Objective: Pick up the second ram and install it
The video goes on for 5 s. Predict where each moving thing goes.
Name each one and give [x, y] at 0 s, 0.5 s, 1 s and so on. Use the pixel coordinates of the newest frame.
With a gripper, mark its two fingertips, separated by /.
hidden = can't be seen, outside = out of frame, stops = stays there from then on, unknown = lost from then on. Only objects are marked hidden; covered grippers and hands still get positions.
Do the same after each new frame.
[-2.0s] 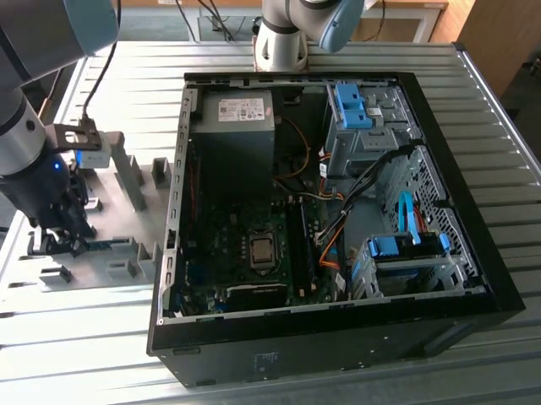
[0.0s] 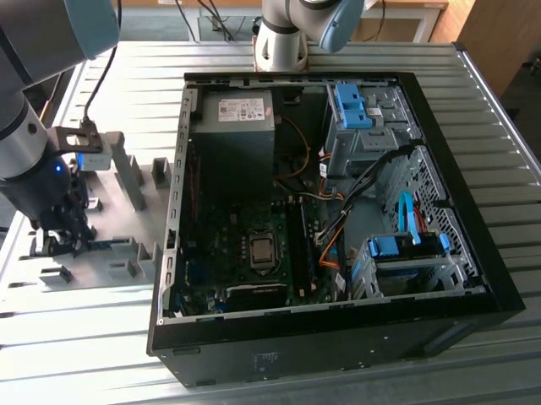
black two-finger gripper: [82, 252]/[86, 241] [83, 250]/[85, 244] [83, 248]/[85, 245] [83, 248]/[85, 245] [83, 248]/[84, 244] [82, 247]/[84, 244] [82, 246]/[83, 243] [81, 246]/[83, 242] [81, 245]/[82, 241] stops

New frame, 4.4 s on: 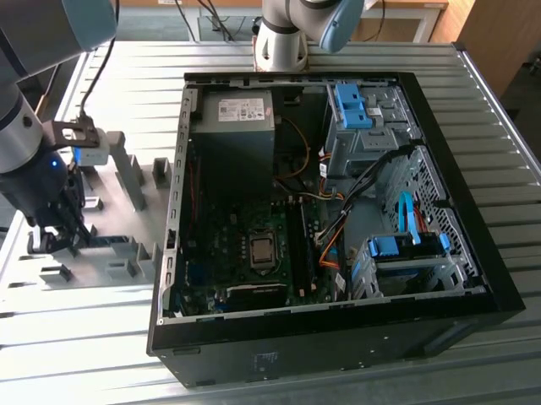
green RAM stick: [89, 242] [88, 241] [87, 239] [85, 237] [84, 234] [83, 232] [82, 230] [80, 229] [79, 226] [77, 223] [76, 220]
black two-finger gripper: [80, 244]/[82, 240] [79, 242]/[80, 238] [77, 240]/[79, 236] [76, 238]/[77, 234] [74, 236]/[76, 232] [73, 234]/[74, 230] [71, 232]/[73, 228] [70, 230]/[72, 226] [68, 227]/[70, 223] [66, 224]/[68, 221] [65, 222]/[66, 218]

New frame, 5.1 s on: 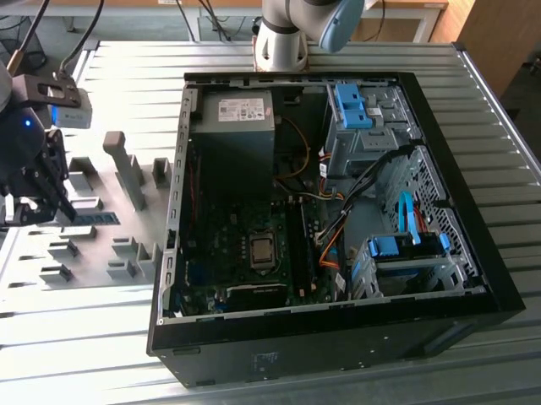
green RAM stick: [75, 219] [74, 216] [72, 213] [70, 210] [68, 206] [66, 202] [64, 198] [62, 196] stops
black two-finger gripper: [64, 221]/[66, 218] [62, 218]/[64, 215] [60, 215]/[62, 212] [58, 211]/[60, 208] [56, 207]/[57, 204] [53, 203]/[55, 199] [51, 199]/[52, 196] [49, 197]/[50, 193] stops

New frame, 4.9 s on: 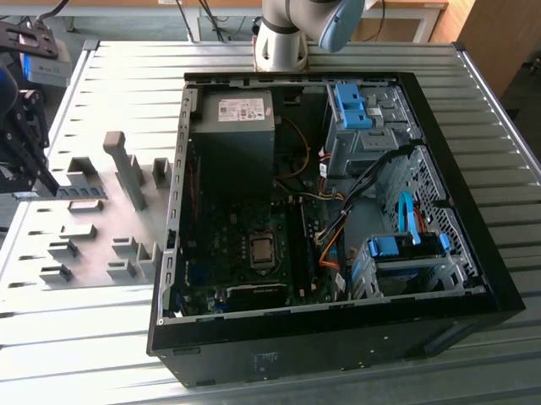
green RAM stick: [60, 193] [59, 192] [58, 191] [57, 189] [56, 188] [55, 187] [54, 185] [52, 183] [51, 182] stops
black two-finger gripper: [46, 194]/[48, 191] [45, 193]/[47, 189] [44, 192]/[46, 188] [43, 190]/[45, 187] [42, 189]/[44, 186] [41, 187]/[43, 184] [40, 186]/[42, 182] [39, 184]/[41, 181] [38, 183]/[39, 179] stops

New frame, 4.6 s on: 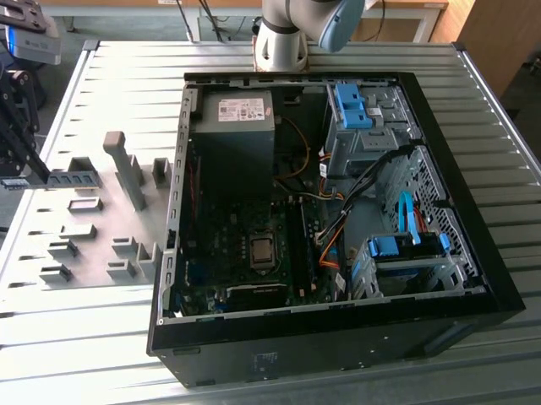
green RAM stick: [50, 180] [50, 180] [49, 179] [47, 177] [46, 175] [46, 175] [44, 173] [42, 171] [40, 167] [37, 163] [33, 158]
black two-finger gripper: [36, 181]/[38, 177] [36, 181]/[38, 177] [35, 179]/[37, 176] [33, 178]/[35, 174] [32, 176]/[34, 173] [32, 176]/[33, 172] [30, 174]/[32, 171] [28, 172]/[30, 169] [25, 168]/[27, 165] [23, 164]/[24, 160] [18, 158]/[20, 155]

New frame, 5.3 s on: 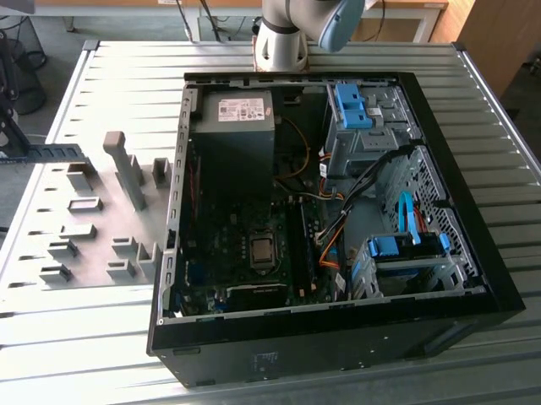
green RAM stick: [30, 154] [27, 148] [23, 142] [19, 136] [15, 129] [13, 125] [11, 123] [11, 121] [13, 121] [18, 121] [22, 121]
black two-finger gripper: [15, 154]/[17, 151] [11, 148]/[13, 145] [7, 142]/[9, 139] [4, 136]/[5, 133] [1, 129]/[2, 126] outside outside outside [0, 121]/[1, 118] [3, 121]/[5, 118] [5, 121]/[7, 118]

